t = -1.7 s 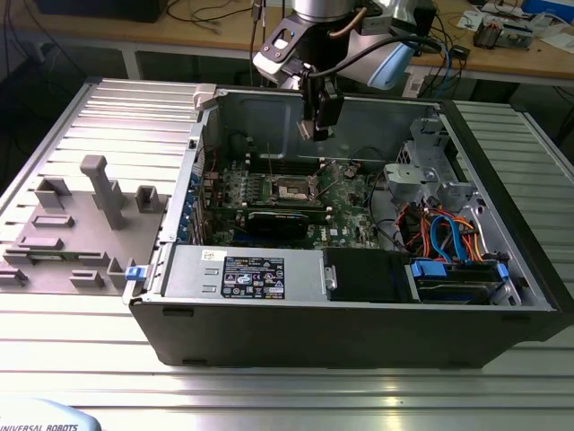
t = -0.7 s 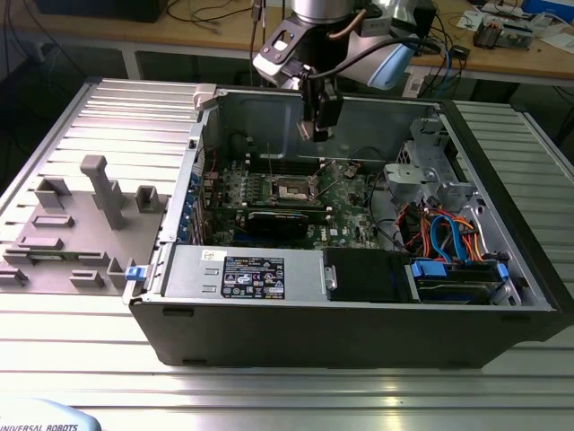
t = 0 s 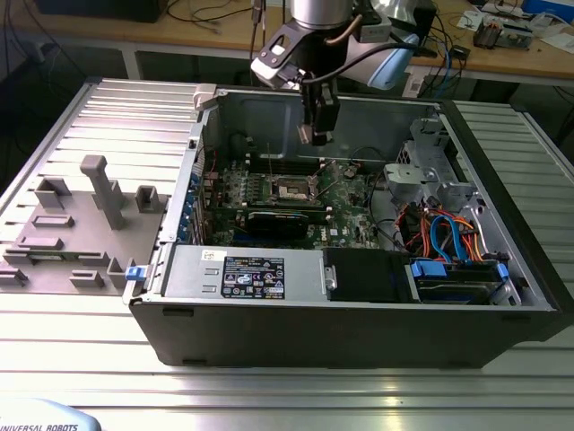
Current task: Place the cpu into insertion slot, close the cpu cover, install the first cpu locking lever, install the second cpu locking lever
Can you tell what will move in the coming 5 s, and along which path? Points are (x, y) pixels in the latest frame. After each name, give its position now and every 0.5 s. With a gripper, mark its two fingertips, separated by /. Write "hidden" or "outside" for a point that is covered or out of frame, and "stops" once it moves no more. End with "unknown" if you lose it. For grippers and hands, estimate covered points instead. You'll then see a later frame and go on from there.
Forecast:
square silver CPU chip: (315, 134) (315, 136) (315, 137) (315, 137) (315, 138) (314, 139) (313, 141) (311, 143) stops
gripper: (317, 143)/(311, 127) (316, 147)/(312, 130) (316, 147)/(312, 130) (316, 147)/(312, 130) (316, 148)/(312, 131) (315, 149)/(311, 132) (312, 151)/(308, 134) (311, 153)/(308, 136) (311, 153)/(308, 136) (311, 154)/(308, 137) (308, 157)/(306, 140)

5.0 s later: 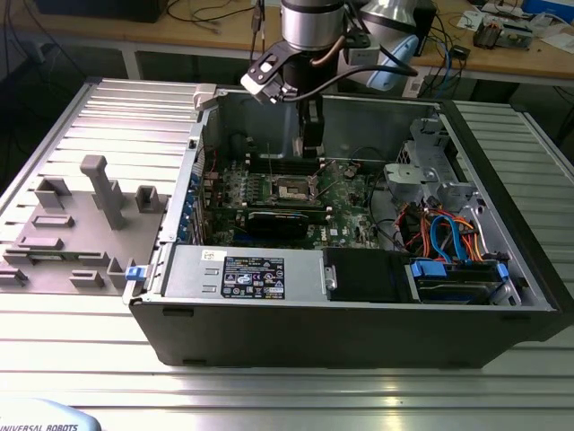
square silver CPU chip: (309, 146) (308, 150) (308, 152) (308, 153) (308, 153) (308, 153) (306, 156) (303, 161) (300, 166) (298, 171) (295, 176)
gripper: (308, 157)/(306, 140) (307, 161)/(305, 144) (307, 163)/(304, 146) (307, 163)/(304, 146) (307, 163)/(304, 146) (307, 163)/(304, 146) (305, 165)/(303, 148) (302, 169)/(300, 153) (300, 176)/(299, 159) (297, 181)/(296, 164) (295, 186)/(293, 169)

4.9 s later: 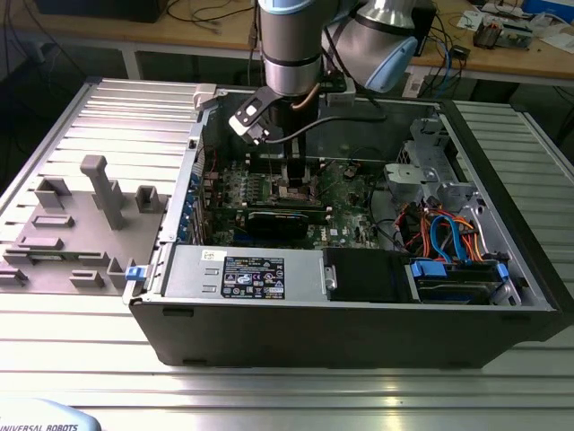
square silver CPU chip: (296, 175) (293, 180) (292, 183) stops
gripper: (295, 185)/(294, 168) (292, 189)/(291, 172) (292, 194)/(291, 177) stops

